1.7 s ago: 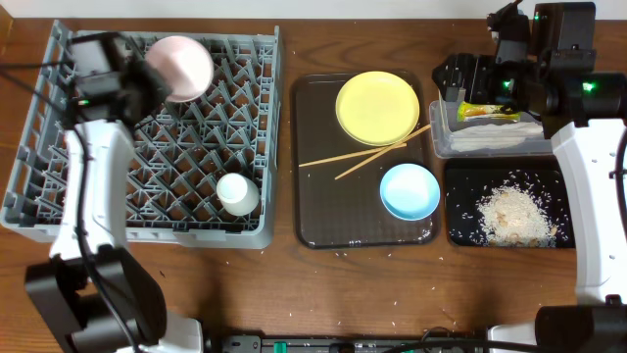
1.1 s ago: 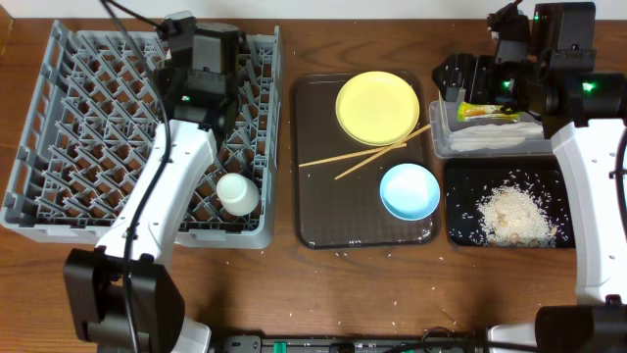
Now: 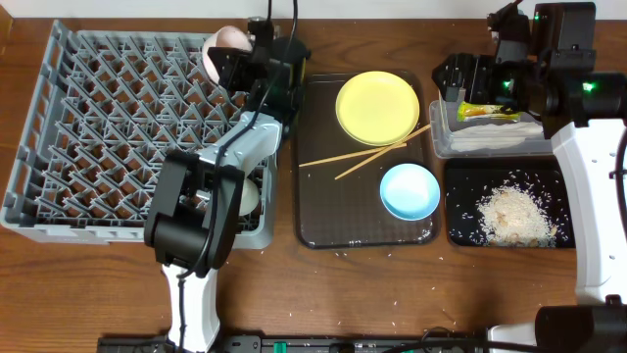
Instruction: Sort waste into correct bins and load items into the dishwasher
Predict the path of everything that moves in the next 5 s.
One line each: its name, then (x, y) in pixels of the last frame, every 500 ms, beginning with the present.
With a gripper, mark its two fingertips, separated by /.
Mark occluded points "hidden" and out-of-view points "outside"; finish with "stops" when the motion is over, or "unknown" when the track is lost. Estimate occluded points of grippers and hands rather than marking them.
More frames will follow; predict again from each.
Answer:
pink bowl: (227, 55) (224, 55) (220, 56) (219, 56) (223, 57) (232, 61) (240, 65) (250, 75) stops
robot's left gripper: (209, 51)/(210, 51) (207, 44)/(208, 44) (205, 40)/(206, 41) (209, 47)/(210, 47) (220, 49)/(222, 51) (213, 54)/(227, 66) (233, 56)/(250, 67) (237, 52)/(266, 56) (253, 58)/(284, 65) (284, 89)/(332, 105) (341, 166)/(382, 160)

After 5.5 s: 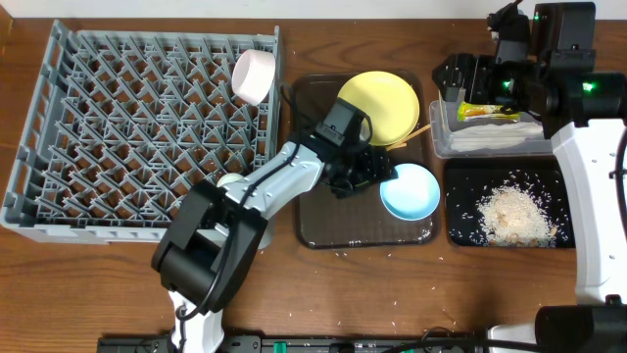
light blue bowl: (409, 191) (409, 191) (405, 181) (382, 160) (321, 121) (250, 99) hidden (205, 111) (217, 112) (222, 113) (216, 111)
robot's left gripper: (367, 186)/(397, 177) (373, 193)/(398, 185) (385, 190)/(387, 189) (383, 189)/(384, 188) (347, 155)/(348, 155) (207, 114)/(208, 113) (141, 116)/(143, 115) (174, 110)/(175, 110) (197, 112)/(198, 112) (213, 113)/(214, 113) (194, 108)/(195, 108)

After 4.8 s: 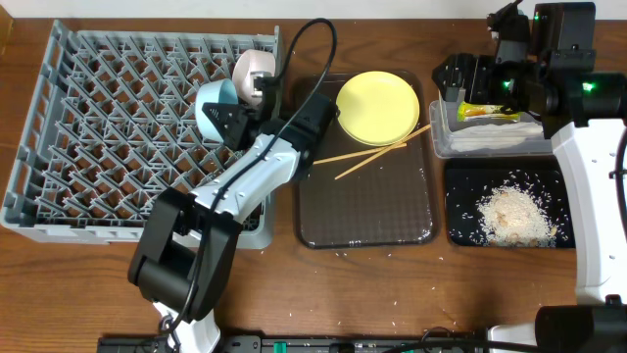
light blue bowl: (218, 111) (213, 111) (227, 123) (241, 134) (246, 137) stops
yellow plate: (377, 108) (377, 108) (377, 108) (377, 108) (377, 108) (377, 108) (377, 108) (382, 107) (391, 106) (393, 83) (318, 41)
robot's left gripper: (204, 107)/(205, 107) (200, 112)/(200, 112) (220, 117)/(227, 119) (223, 117)/(253, 123) (275, 112)/(315, 114) (342, 113)/(372, 102) (341, 124)/(361, 114) (349, 127)/(352, 125) (352, 118)/(353, 118) (357, 97)/(358, 97) (290, 53)/(291, 52)

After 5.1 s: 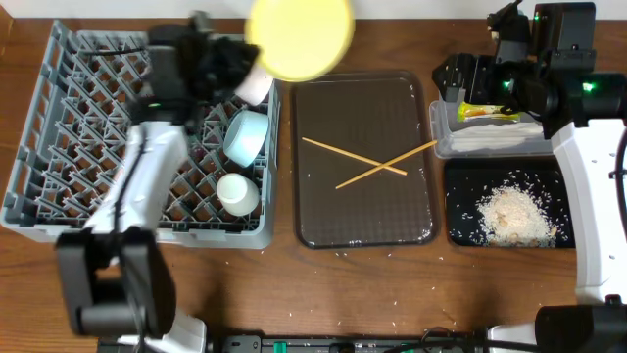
yellow plate: (300, 31) (167, 63) (168, 85) (159, 84) (158, 84) (159, 83) (188, 77) (197, 75) stops
robot's left gripper: (249, 50)/(249, 49) (119, 78)/(121, 77) (120, 86)/(122, 85) (159, 83)/(161, 83) (188, 101)/(190, 100) (206, 106)/(208, 106) (194, 113)/(196, 113) (245, 102)/(264, 102) (358, 158)/(381, 177) (352, 163)/(369, 187) (363, 169)/(377, 192)

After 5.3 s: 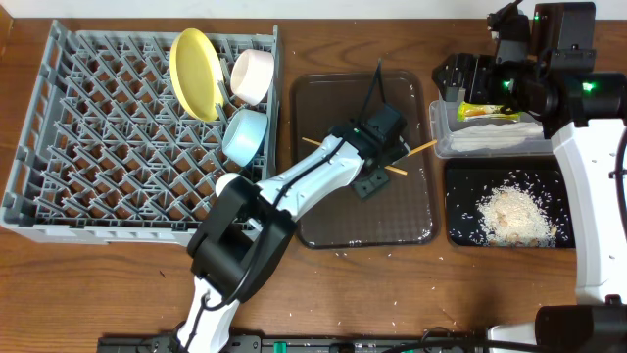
wooden chopstick: (386, 164) (374, 156) (305, 98) (236, 113) hidden (216, 129) (216, 129) (216, 129) (216, 129) hidden (216, 129)
wooden chopstick: (355, 156) (355, 156) (355, 156) (355, 156) (355, 156) (355, 156) (355, 156) (355, 156) (348, 167) (309, 147) (212, 123)
robot's left gripper: (358, 165)/(372, 187) (368, 180)/(369, 181) (311, 124)/(313, 125) (202, 141)/(209, 141) (223, 125)/(243, 128) (323, 136)/(341, 134) (326, 142)/(341, 135) (326, 151)/(339, 144) (330, 152)/(331, 151) (329, 139)/(330, 139) (217, 79)/(219, 79)

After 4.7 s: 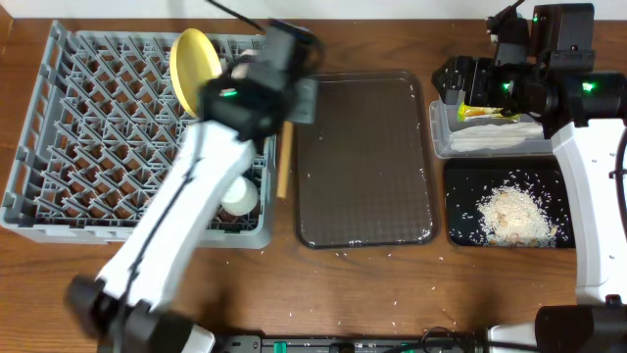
wooden chopstick: (287, 129) (210, 142) (208, 172) stops
robot's left gripper: (298, 95)/(300, 95) (208, 89)/(210, 90) (191, 99)/(223, 109) (162, 110)/(220, 120) (144, 128)/(212, 139) (114, 164)/(178, 157) (136, 202)/(191, 193) (146, 207)/(198, 199) stops
robot's right gripper: (435, 76)/(482, 80) (435, 76)/(482, 80) (435, 76)/(482, 80) (435, 76)/(482, 80) (435, 76)/(482, 80) (435, 76)/(482, 80) (435, 76)/(482, 80) (435, 76)/(482, 80) (435, 76)/(482, 80) (435, 86)/(484, 84) (444, 125)/(499, 99)

